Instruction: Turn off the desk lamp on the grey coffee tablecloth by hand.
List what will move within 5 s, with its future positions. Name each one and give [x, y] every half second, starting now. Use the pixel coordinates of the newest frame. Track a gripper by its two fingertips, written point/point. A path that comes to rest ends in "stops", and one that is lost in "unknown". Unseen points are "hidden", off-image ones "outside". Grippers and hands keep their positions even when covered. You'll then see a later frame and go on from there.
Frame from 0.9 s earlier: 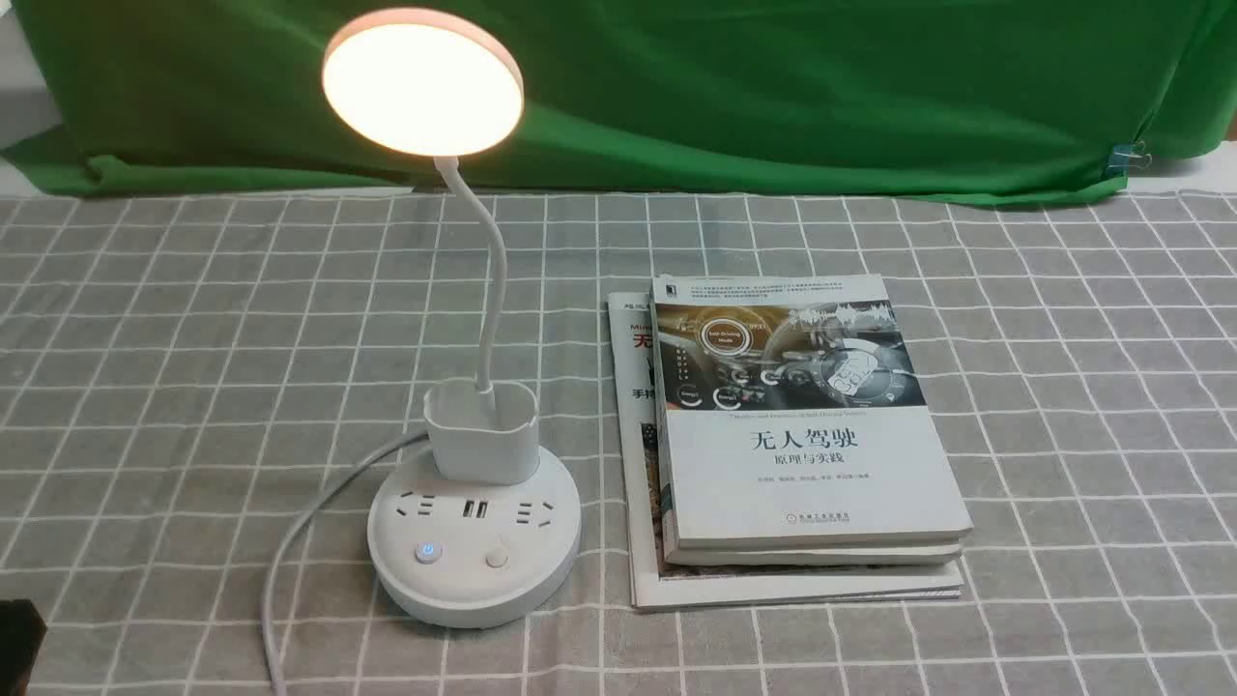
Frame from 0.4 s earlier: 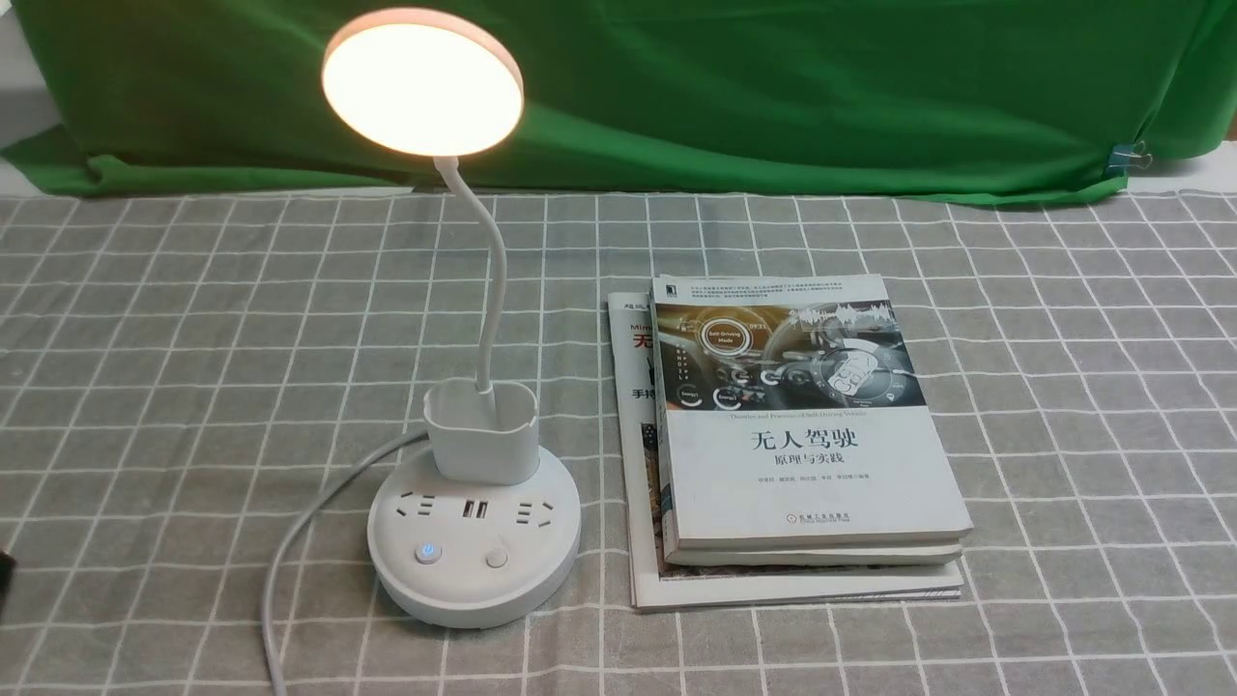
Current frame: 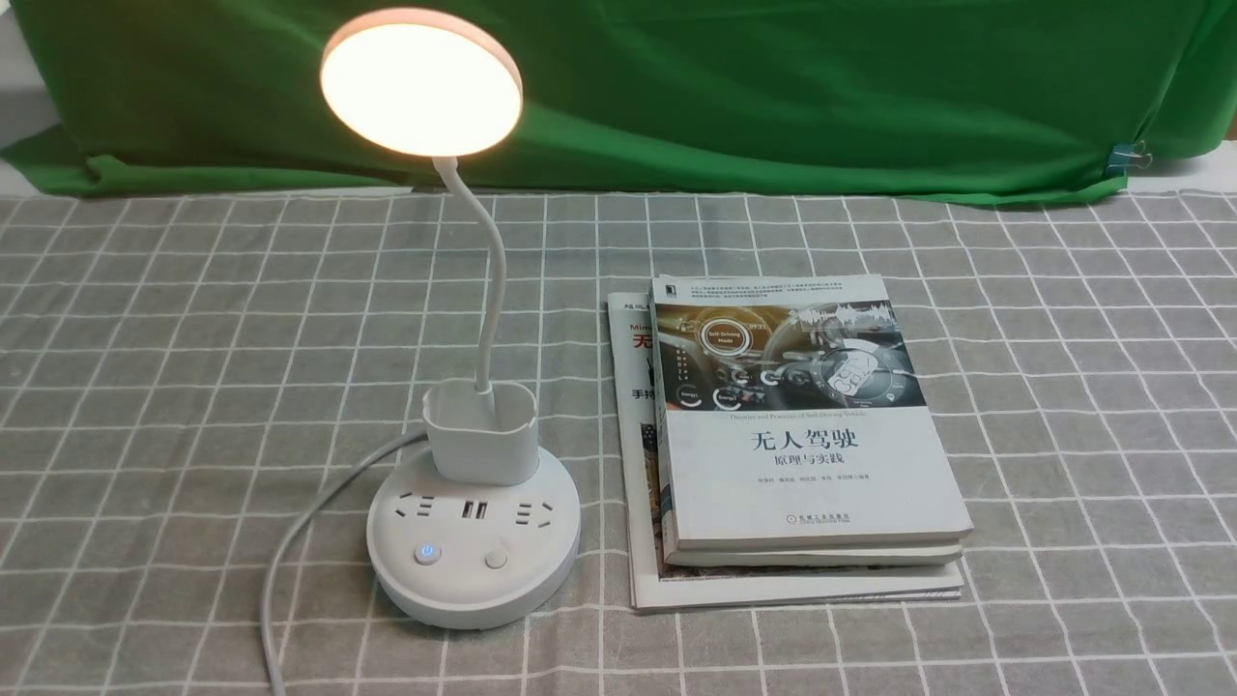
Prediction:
robot's left gripper: outside [19, 512]/[22, 512] [317, 636]/[318, 636] [536, 573]/[536, 573] [515, 558]/[515, 558] [507, 565]/[507, 565] [506, 548]/[506, 548] [511, 560]/[511, 560] [507, 540]/[507, 540] [507, 559]/[508, 559] [458, 564]/[458, 564]

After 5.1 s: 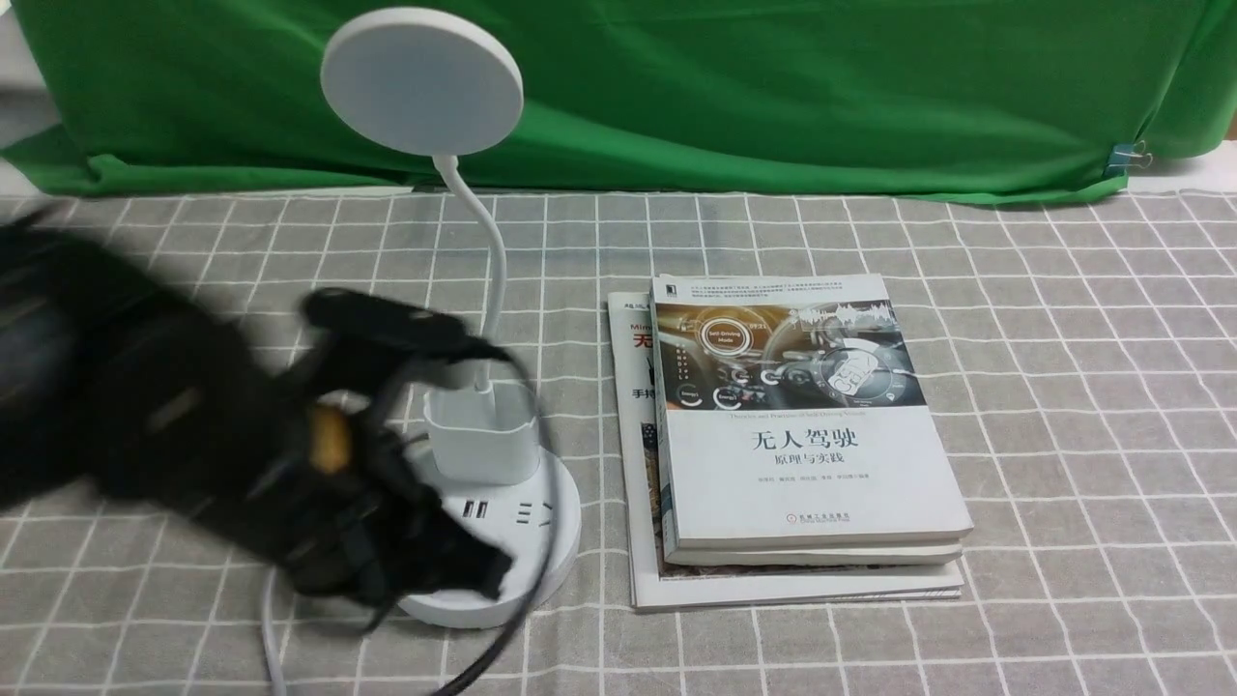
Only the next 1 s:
robot's left gripper: [431, 572]/[431, 572] [335, 567]/[336, 568] [336, 545]/[338, 547]

